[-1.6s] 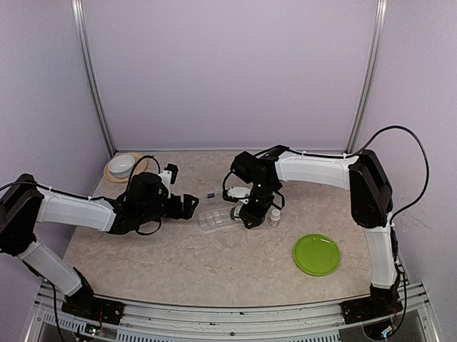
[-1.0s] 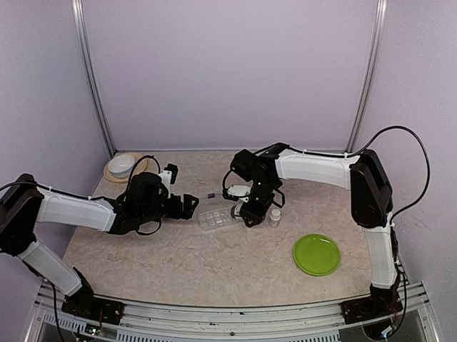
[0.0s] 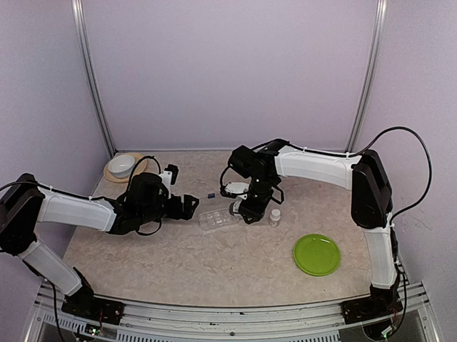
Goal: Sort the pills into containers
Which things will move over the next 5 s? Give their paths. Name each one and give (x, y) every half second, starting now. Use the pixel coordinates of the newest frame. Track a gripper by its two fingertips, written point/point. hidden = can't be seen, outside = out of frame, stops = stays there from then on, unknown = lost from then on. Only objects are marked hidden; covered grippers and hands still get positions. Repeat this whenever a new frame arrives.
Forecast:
pill bottle with grey neck: (244, 209) (246, 211) (247, 213) (247, 213) (248, 214) (250, 215) (254, 217) (256, 219) stops
clear plastic pill organizer: (216, 212) (216, 212) (216, 211) (217, 211) (217, 210) (220, 211) (223, 214) (227, 214) (231, 213) (235, 212) (236, 212)
robot's right gripper: (248, 222)/(255, 211) (248, 225)/(255, 213) (249, 226)/(256, 213) (250, 227)/(256, 215) (251, 227)/(257, 214) (255, 228)/(260, 215) (261, 230)/(266, 217) (261, 231)/(266, 217) (262, 232)/(267, 218) (264, 235)/(269, 222) (265, 234)/(270, 220)

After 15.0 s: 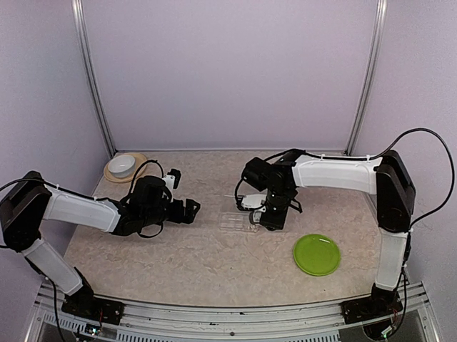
pill bottle with grey neck: (264, 218) (267, 217) (266, 215) (273, 206) (280, 197) (279, 197) (266, 214) (270, 206) stops
robot's left gripper: (175, 202)/(199, 206) (175, 202)/(199, 206) (175, 202)/(199, 206) (175, 202)/(199, 206) (176, 202)/(200, 206) (165, 195)/(191, 197) (156, 200)/(181, 202) (154, 195)/(177, 195) (157, 202)/(178, 203) (158, 204)/(178, 206) (158, 205)/(178, 208)
robot's right gripper: (271, 229)/(275, 215) (273, 228)/(277, 214) (269, 226)/(275, 211) (271, 211)/(280, 196) (272, 205)/(283, 189) (264, 207)/(274, 189) (253, 225)/(261, 208) (257, 216)/(267, 200) stops

